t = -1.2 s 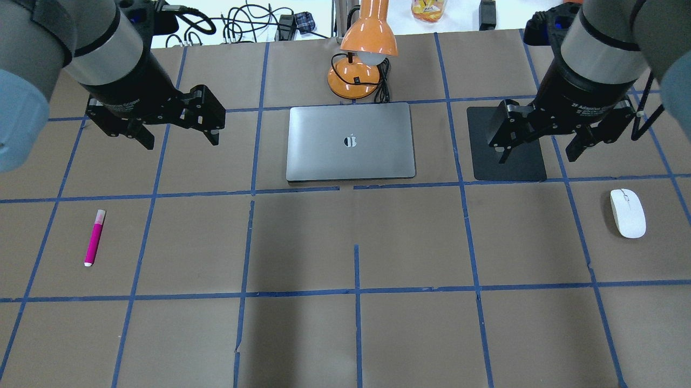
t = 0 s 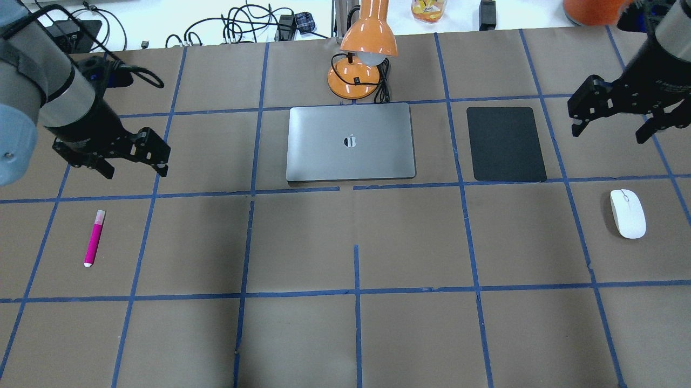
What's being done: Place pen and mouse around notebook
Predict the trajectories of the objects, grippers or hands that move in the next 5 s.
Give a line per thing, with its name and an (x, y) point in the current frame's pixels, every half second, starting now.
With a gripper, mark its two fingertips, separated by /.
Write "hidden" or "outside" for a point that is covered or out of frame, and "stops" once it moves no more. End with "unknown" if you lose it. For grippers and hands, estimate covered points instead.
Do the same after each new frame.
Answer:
pink pen: (95, 238) (95, 238) (95, 238) (95, 238) (96, 238) (112, 233) (167, 221) (261, 214) (336, 234) (354, 246) (355, 245)
white computer mouse: (627, 213) (627, 213) (627, 213) (627, 213) (627, 213) (627, 213) (627, 213) (628, 214) (630, 214) (645, 195) (586, 166)
robot's left gripper: (116, 174)/(166, 172) (76, 209)/(116, 210) (76, 230)/(112, 231) (82, 231)/(115, 232) (98, 234)/(107, 234) (102, 231)/(108, 230) (161, 217)/(167, 213) (257, 211)/(263, 205) (327, 236)/(330, 229) (346, 249)/(348, 242) (351, 247)/(352, 240)
robot's right gripper: (574, 133)/(633, 139) (617, 141)/(668, 148) (628, 152)/(675, 158) (620, 169)/(663, 174) (606, 190)/(647, 193) (604, 199)/(645, 201) (608, 206)/(647, 208) (608, 213)/(643, 214) (613, 212)/(640, 213) (624, 193)/(652, 192) (572, 163)/(599, 163)

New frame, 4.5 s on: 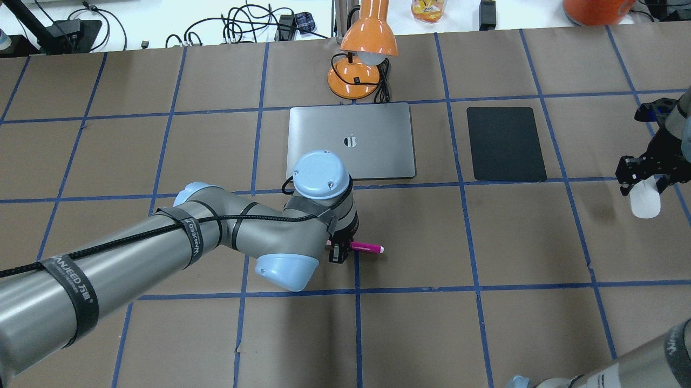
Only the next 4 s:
white computer mouse: (645, 195) (586, 166) (535, 140) (514, 131) (510, 132) stops
robot's left gripper: (346, 249)/(348, 242) (351, 247)/(352, 240) (347, 247)/(350, 225) (316, 232)/(339, 196) (252, 223)/(298, 199) (168, 172)/(225, 169) (155, 135)/(211, 132) (162, 128)/(217, 123) (163, 130)/(219, 124)
robot's right gripper: (624, 193)/(652, 192) (572, 163)/(599, 163) (515, 137)/(541, 138) (497, 129)/(521, 130) (496, 132)/(519, 133) (493, 127)/(527, 126) (504, 109)/(547, 109) (506, 114)/(560, 113) (488, 134)/(546, 133)

